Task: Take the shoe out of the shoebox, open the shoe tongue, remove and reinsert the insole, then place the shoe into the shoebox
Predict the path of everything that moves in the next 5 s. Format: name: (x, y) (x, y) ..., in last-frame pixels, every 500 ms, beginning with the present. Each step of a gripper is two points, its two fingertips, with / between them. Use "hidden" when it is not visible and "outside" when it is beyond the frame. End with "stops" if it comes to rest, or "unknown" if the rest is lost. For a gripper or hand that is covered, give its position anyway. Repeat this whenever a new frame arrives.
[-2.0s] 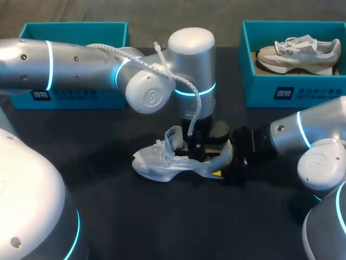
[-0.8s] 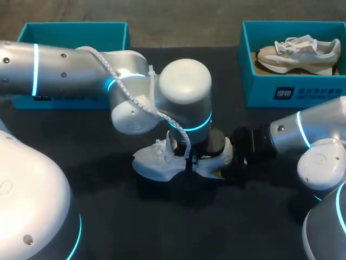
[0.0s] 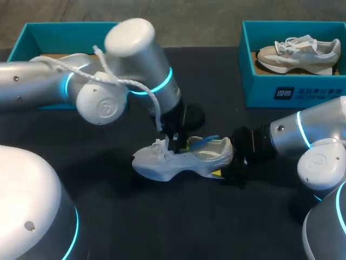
blue and black insole: (185, 150) (188, 144) (191, 145) (191, 146) (191, 146) (191, 146) (191, 145) (195, 139) (199, 133) (206, 119) (209, 103)
robot's left gripper: (186, 148)/(186, 149) (192, 139)/(192, 140) (199, 134)/(197, 142) (201, 121)/(195, 148) (194, 121)/(192, 150) (197, 122)/(197, 151) (196, 133)/(197, 148) (204, 133)/(204, 135) (207, 124)/(207, 125) (213, 109)/(212, 110) (216, 88)/(216, 90)

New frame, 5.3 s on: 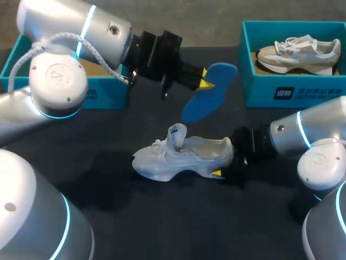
blue and black insole: (209, 93) (211, 88) (212, 75) (210, 68) (212, 76) (217, 87) stops
robot's left gripper: (213, 84)/(213, 85) (214, 81)/(214, 82) (212, 56)/(212, 57) (212, 44)/(212, 45) (202, 35)/(201, 34) (213, 49)/(212, 48) (214, 56)/(214, 55) stops
robot's right gripper: (213, 173)/(213, 152) (213, 173)/(213, 152) (213, 173)/(213, 152) (213, 173)/(213, 152) (213, 173)/(213, 152) (213, 173)/(213, 152) (213, 173)/(213, 152) (213, 173)/(213, 152) (213, 173)/(213, 152) (215, 175)/(215, 151) (217, 168)/(220, 144)

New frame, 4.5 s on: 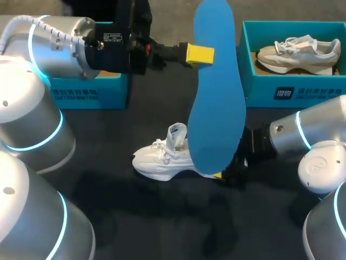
robot's right gripper: (215, 175)/(215, 151) (217, 168)/(220, 144) (216, 164)/(220, 139) (224, 162)/(228, 137) (228, 160)/(232, 134) (227, 159)/(231, 133) (228, 159)/(232, 133) (228, 159)/(232, 133) (215, 144)/(217, 117) (202, 148)/(202, 123) (201, 151)/(201, 135)

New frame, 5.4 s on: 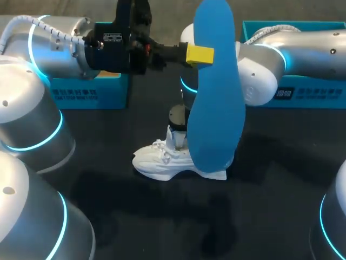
white sneaker: (183, 156) (177, 153) (171, 149) (172, 143) (173, 144) (174, 150) (174, 155) stops
robot's right gripper: (200, 147)/(200, 145) (200, 148)/(201, 147) (191, 143)/(192, 143) (184, 147)/(185, 146) (186, 151)/(187, 151) (185, 156)/(186, 156) (181, 160)/(184, 160) (171, 151)/(193, 150) (176, 148)/(202, 148) (177, 125)/(202, 133) (202, 88)/(219, 107)

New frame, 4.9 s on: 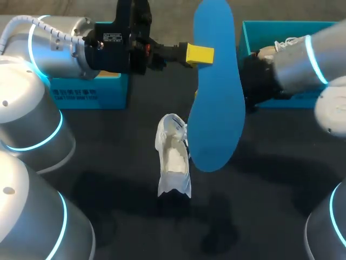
blue and black insole: (216, 88) (216, 88) (205, 89) (197, 74) (192, 67) (190, 66) (188, 65) (191, 68) (195, 69) (205, 69) (212, 67)
robot's left gripper: (214, 56)/(214, 55) (214, 56)/(214, 55) (204, 67)/(203, 67) (191, 62)/(190, 63) (192, 59)/(192, 61) (186, 66)/(186, 67) (184, 66)/(184, 67) (185, 71)/(185, 73) (189, 76)/(189, 77) (203, 75)/(202, 76) (211, 75)/(211, 76)
robot's right gripper: (197, 95)/(216, 113) (219, 63)/(229, 85) (226, 48)/(234, 71) (228, 44)/(236, 68) (233, 41)/(236, 68) (234, 41)/(234, 68) (233, 41)/(234, 68) (233, 41)/(234, 68) (229, 41)/(230, 68) (219, 48)/(219, 68) (217, 59)/(217, 62)

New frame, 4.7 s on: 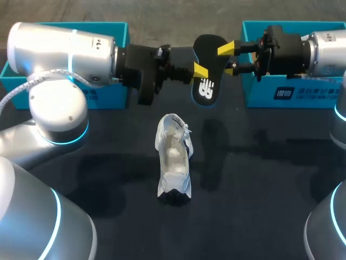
blue and black insole: (209, 68) (214, 66) (214, 75) (209, 82) (204, 87) (202, 86) (204, 85) (207, 85) (209, 83) (211, 80) (211, 78)
robot's left gripper: (207, 75)/(206, 75) (212, 75)/(211, 77) (207, 68)/(194, 88) (197, 55)/(173, 76) (200, 48)/(169, 59) (210, 39)/(175, 46) (214, 43)/(178, 45) (216, 44)/(180, 44) (218, 39)/(182, 43) (202, 28)/(169, 43) (186, 33)/(161, 56)
robot's right gripper: (218, 53)/(218, 65) (217, 60)/(217, 61) (217, 68)/(218, 69) (213, 74)/(213, 76) (207, 79)/(207, 80) (205, 78)/(205, 79) (208, 78)/(208, 79) (210, 78)/(210, 79) (212, 75)/(212, 76) (215, 73)/(215, 74) (215, 70)/(215, 71)

